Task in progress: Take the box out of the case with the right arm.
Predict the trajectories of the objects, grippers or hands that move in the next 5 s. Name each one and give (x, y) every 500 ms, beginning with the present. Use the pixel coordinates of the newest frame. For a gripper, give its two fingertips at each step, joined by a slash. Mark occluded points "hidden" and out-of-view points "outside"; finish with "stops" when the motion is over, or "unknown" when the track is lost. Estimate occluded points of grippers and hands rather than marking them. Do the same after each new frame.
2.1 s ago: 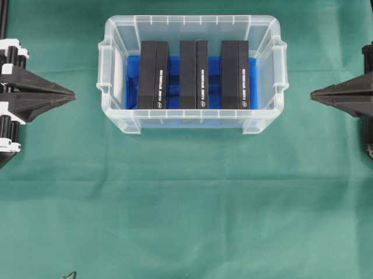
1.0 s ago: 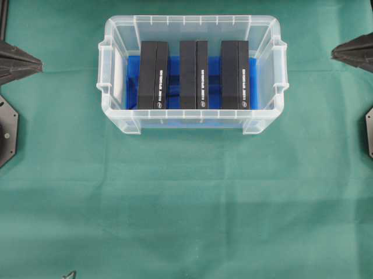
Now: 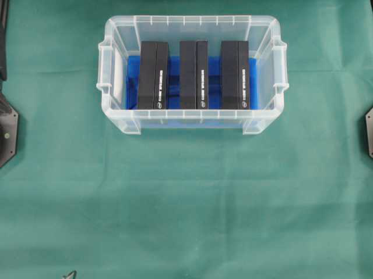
robot's left gripper: (5, 110)/(5, 114) (6, 111)/(6, 115) (7, 111)/(7, 115) (7, 111)/(7, 115) (7, 111)/(7, 115) (7, 111)/(7, 115) (6, 110)/(7, 114) (5, 108)/(6, 112) (5, 107)/(5, 111) (1, 107)/(2, 111) outside
robot's right gripper: outside outside (372, 95)/outside outside (359, 57)/(365, 57) (338, 57)/outside (340, 57)/outside (310, 49)/(356, 48) (230, 42)/(276, 42) (182, 53)/(228, 53) (167, 52)/(213, 53)

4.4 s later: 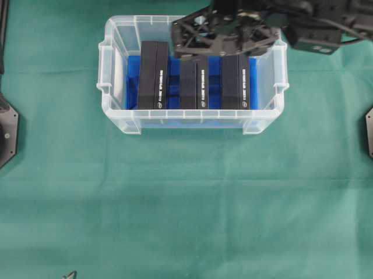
robot's right gripper: (189, 52)/(235, 52) (167, 52)/(213, 52) (167, 52)/(213, 52) (167, 52)/(213, 53) (167, 53)/(212, 53) (167, 56)/(212, 55) (170, 66)/(213, 66) (174, 74)/(214, 75) (174, 76)/(213, 78) (179, 79)/(207, 81) (179, 79)/(208, 81)

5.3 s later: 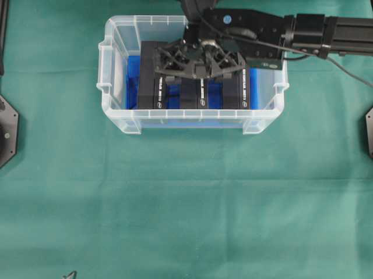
black RealSense box: (194, 76) (194, 60) (194, 46) (198, 40) (198, 40) (198, 40) (199, 46) (200, 61) (201, 78) (206, 157) (210, 182)
robot's right gripper: (177, 77)/(206, 79) (175, 49)/(209, 51) (176, 28)/(213, 32) (179, 21)/(217, 25) (179, 21)/(218, 25) (180, 21)/(218, 25) (180, 21)/(218, 25) (179, 22)/(217, 26) (179, 68)/(218, 69) (185, 152)/(226, 154) (193, 185)/(235, 187)

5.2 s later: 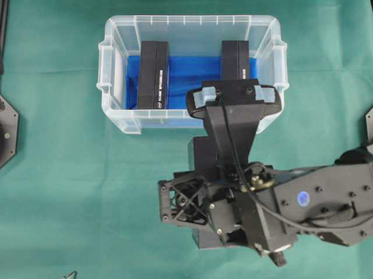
black RealSense box: (212, 192) (208, 194) (202, 196) stops
robot's right gripper: (193, 186)/(235, 187) (195, 186)/(232, 187) (187, 192)/(217, 196) (188, 194)/(218, 197) (182, 192)/(222, 195) (178, 178)/(222, 181) (183, 170)/(230, 173) (227, 170)/(275, 171) (305, 168)/(353, 170) (337, 161)/outside (331, 127)/outside

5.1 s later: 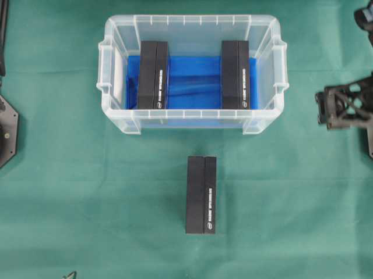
robot's right gripper: (328, 109)/outside (329, 70)/(372, 72) (329, 67)/(372, 69) (326, 67)/(369, 69) (275, 61)/(316, 63) (199, 48)/(241, 50) (146, 52)/(188, 53) (129, 68)/(170, 66) (127, 69)/(167, 68) stops

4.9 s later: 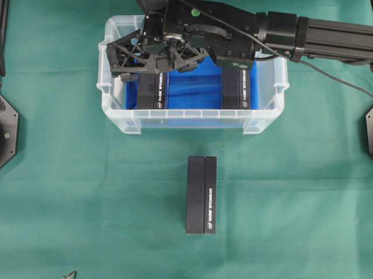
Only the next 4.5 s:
robot's right gripper: (127, 69)/(167, 68) (126, 69)/(167, 68) (127, 69)/(167, 68) (127, 69)/(168, 68) (129, 74)/(168, 73) (127, 77)/(165, 76) (128, 78)/(165, 77) (134, 77)/(166, 77) stops

